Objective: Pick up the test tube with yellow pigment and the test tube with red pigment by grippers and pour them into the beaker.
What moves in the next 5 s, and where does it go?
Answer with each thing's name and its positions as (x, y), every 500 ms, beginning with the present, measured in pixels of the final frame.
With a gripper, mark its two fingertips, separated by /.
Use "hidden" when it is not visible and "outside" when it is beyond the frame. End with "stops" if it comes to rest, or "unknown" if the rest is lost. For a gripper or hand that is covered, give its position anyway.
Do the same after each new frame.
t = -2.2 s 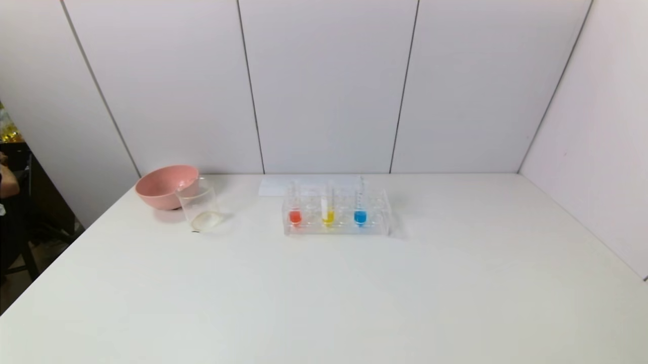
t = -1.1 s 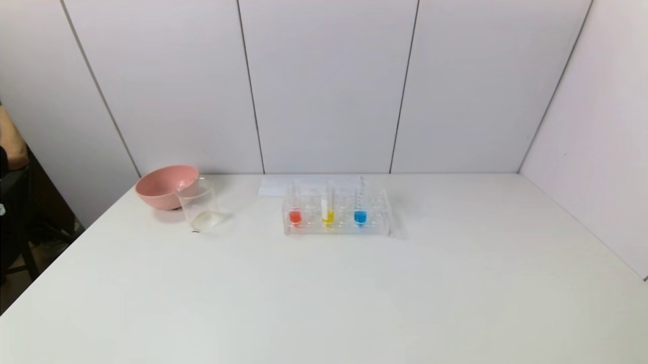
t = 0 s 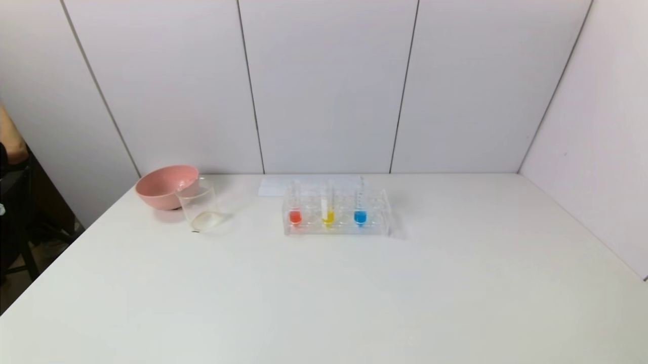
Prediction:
robot's left gripper: outside outside outside outside/(32, 267) (37, 162)/(101, 171) (132, 144)/(183, 152) (195, 154)/(241, 162) (226, 163)/(270, 171) (241, 172)/(284, 180) (255, 175)/(296, 185) (260, 185)/(301, 194)

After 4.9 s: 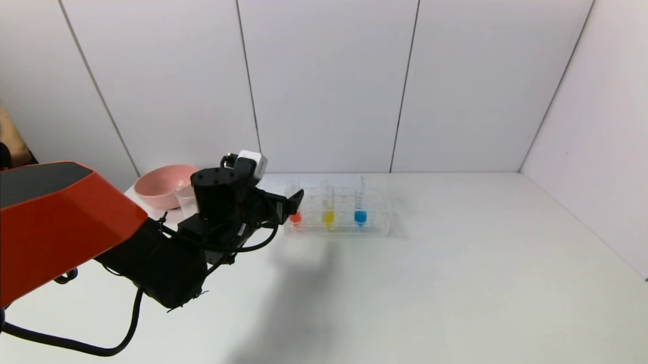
test tube with red pigment: (295, 204) (295, 204) (295, 204) (295, 204) (295, 204) (294, 202) (292, 191) (289, 180) (281, 168) (250, 153) (200, 148)
robot's left gripper: (260, 184)/(300, 193) (264, 189)/(303, 198) (266, 192)/(305, 201) (274, 194)/(301, 200) (286, 196)/(295, 198) (287, 193)/(296, 195) (287, 182)/(296, 184) (285, 172)/(294, 175) (276, 161)/(286, 163) (243, 144)/(253, 145) (187, 137)/(199, 138)

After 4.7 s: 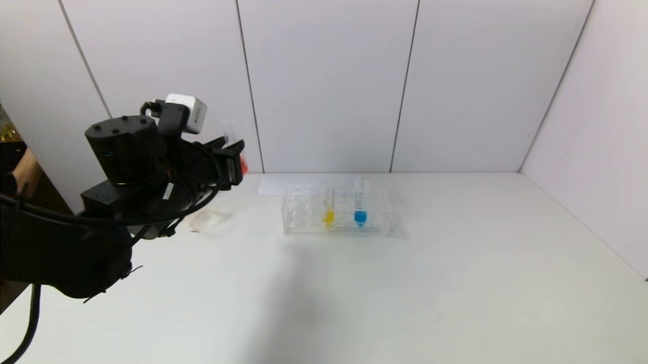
test tube with red pigment: (237, 148) (181, 148) (125, 148) (115, 154) (111, 162) (121, 168) (133, 172) (142, 178) (144, 185) stops
robot's left gripper: (226, 142)/(237, 144) (168, 139)/(180, 140) (113, 141)/(126, 141) (90, 147)/(103, 147) (101, 157)/(114, 157) (111, 161)/(122, 162) (124, 168)/(135, 169) (137, 171)/(147, 173) (139, 177)/(148, 182) (135, 177)/(144, 183) (142, 179)/(150, 185)

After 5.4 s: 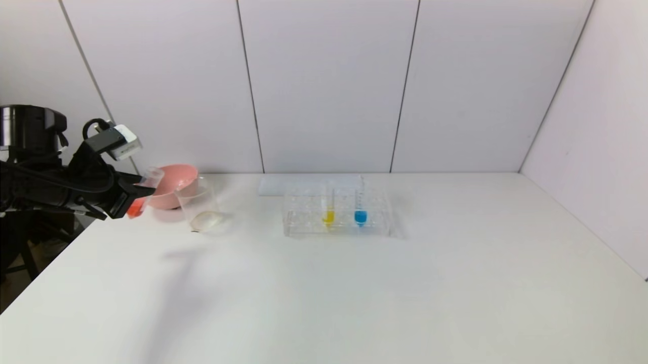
test tube with red pigment: (146, 193) (144, 195) (140, 191) (143, 186) (148, 182) (150, 179) stops
robot's left gripper: (143, 183)/(150, 190) (142, 186)/(148, 193) (139, 180)/(143, 189) (146, 177)/(149, 185) (151, 175)/(154, 183) (154, 170)/(155, 178) (158, 169)/(159, 178) (155, 172)/(155, 181) stops

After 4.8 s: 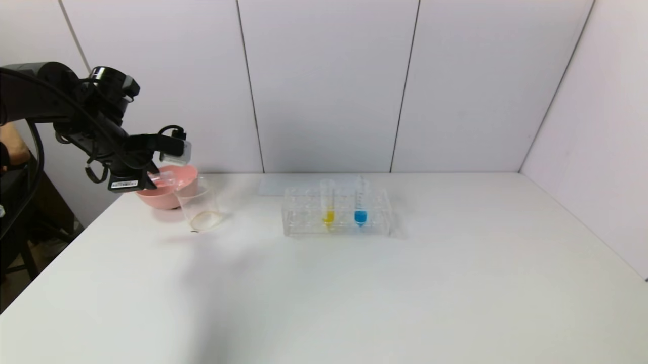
test tube with red pigment: (151, 181) (156, 182) (155, 181) (154, 180) (153, 176) (152, 172) (150, 170) (147, 168) (140, 164) (130, 156) (128, 140)
robot's left gripper: (155, 175)/(154, 185) (162, 176)/(161, 186) (160, 177)/(159, 186) (159, 176)/(158, 185) (157, 172)/(155, 182) (158, 169)/(155, 178) (158, 167)/(155, 176) (155, 166)/(152, 175) (143, 157)/(142, 167) (132, 145)/(134, 155) (132, 125)/(138, 133)

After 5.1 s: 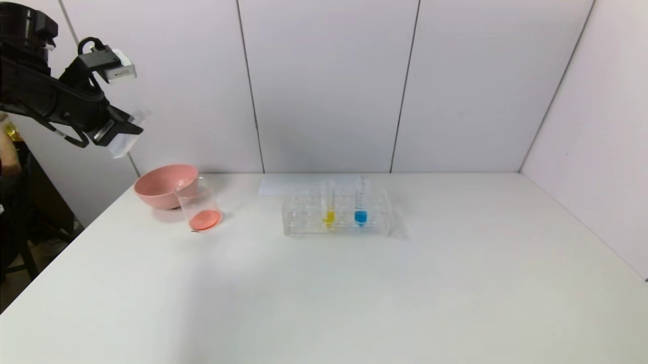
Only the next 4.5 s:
test tube with red pigment: (130, 133) (131, 110) (125, 118) (133, 128) (142, 142) (151, 157) (157, 169) (160, 173) (159, 175) (165, 182)
robot's left gripper: (131, 118)/(139, 125) (125, 96)/(135, 99) (114, 109)/(126, 109) (125, 122)/(135, 121) (134, 141)/(144, 140) (145, 153)/(154, 153) (152, 163)/(161, 163) (153, 167)/(162, 167) (151, 167)/(160, 166) (142, 166)/(165, 164)

